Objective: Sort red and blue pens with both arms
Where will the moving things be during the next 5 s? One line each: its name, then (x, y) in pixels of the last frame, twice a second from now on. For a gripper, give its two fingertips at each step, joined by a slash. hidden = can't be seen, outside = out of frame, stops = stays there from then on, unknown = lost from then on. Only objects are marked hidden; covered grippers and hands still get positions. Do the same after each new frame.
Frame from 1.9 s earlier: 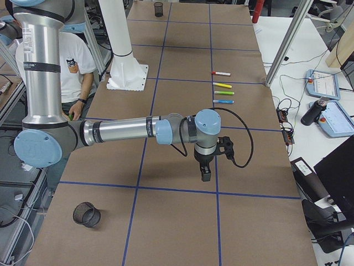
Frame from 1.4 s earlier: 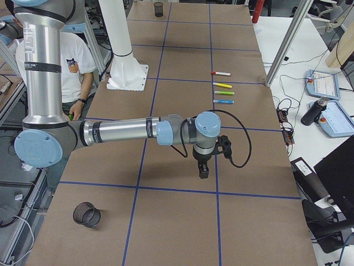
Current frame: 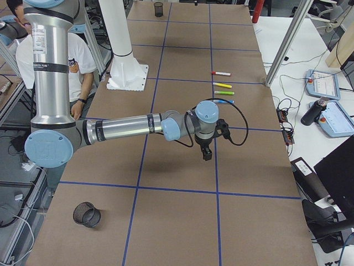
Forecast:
white pen with red cap: (221, 73) (221, 73) (221, 73) (221, 73) (221, 73) (221, 73) (221, 73) (221, 73) (222, 69) (221, 51) (220, 33)
robot's left gripper: (198, 4)/(196, 7) (205, 18)/(204, 20) (211, 42)/(210, 46) (218, 60)/(217, 66) (219, 65)/(218, 71) (216, 69)/(215, 74) (215, 70)/(214, 75) (214, 73)/(214, 74) (215, 70)/(215, 71) (221, 54)/(221, 55) (221, 33)/(221, 34)

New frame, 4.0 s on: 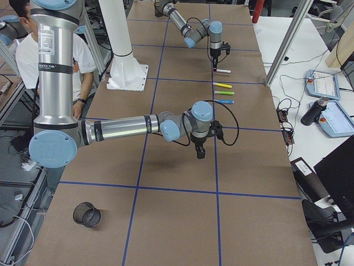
white pen with red cap: (222, 71) (221, 53) (220, 35) (219, 17) hidden hidden hidden hidden hidden hidden hidden
robot's left gripper: (215, 70)/(215, 71) (220, 56)/(220, 57) (222, 35)/(222, 36) (213, 19)/(213, 20) (206, 5)/(206, 7) outside outside outside outside outside outside
robot's right gripper: (194, 141)/(199, 157) (194, 142)/(199, 157) (194, 142)/(199, 157) (194, 141)/(197, 156) (196, 135)/(198, 150) (197, 130)/(197, 145) stops

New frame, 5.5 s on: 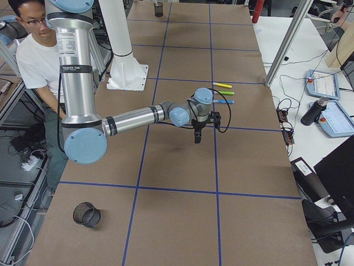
blue pen: (223, 101) (223, 101) (223, 101) (223, 101) (223, 101) (223, 101) (223, 101) (224, 101) (224, 101) (224, 101) (220, 122)
robot's left gripper: outside outside/(161, 0) outside/(172, 1) outside outside stops
robot's right gripper: (196, 129)/(196, 143) (198, 123)/(198, 136) (202, 105)/(201, 116) (213, 98)/(211, 109) (220, 98)/(219, 107) (219, 96)/(218, 104) (218, 98)/(217, 104) (217, 100)/(217, 105) (216, 100)/(215, 104) (216, 101)/(216, 102) (219, 102)/(219, 105)

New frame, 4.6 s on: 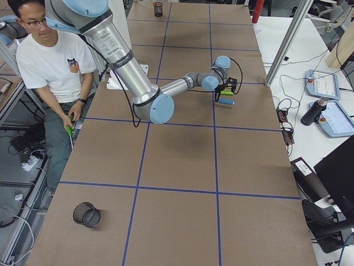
blue pen: (224, 101) (219, 130) (213, 159) (202, 184) (175, 200) (146, 210) (115, 208) (84, 206) (76, 210) (71, 214) (78, 214)
robot's left gripper: outside outside outside outside (204, 2)/(203, 3) (207, 3)/(206, 4) (211, 5)/(210, 7) (212, 7)/(211, 8) (213, 6)/(211, 8) stops
robot's right gripper: (217, 100)/(216, 101) (220, 108)/(220, 110) (217, 147)/(217, 150) (191, 183)/(191, 186) (158, 200)/(158, 204) (140, 210)/(140, 214) (113, 205)/(112, 209) (79, 200)/(78, 204) (61, 202)/(59, 206) (61, 208)/(59, 212) (65, 206)/(63, 210)

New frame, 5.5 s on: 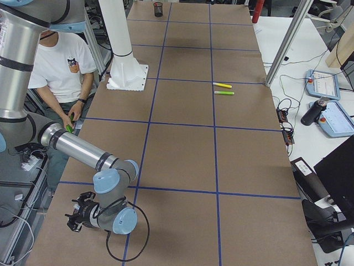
robot's left gripper: (214, 4)/(212, 6) (213, 4)/(212, 7) (210, 5)/(209, 8) (207, 4)/(206, 8) (204, 4)/(204, 8) (204, 2)/(204, 6) outside/(203, 4) (201, 0)/(200, 4) stops
robot's right gripper: (74, 201)/(68, 214) (109, 195)/(103, 218) (146, 198)/(146, 220) (173, 198)/(175, 220) (189, 188)/(191, 209) (196, 176)/(198, 195) (198, 173)/(199, 191) (198, 169)/(200, 188) (198, 164)/(201, 182) (195, 160)/(198, 178) (195, 160)/(198, 178)

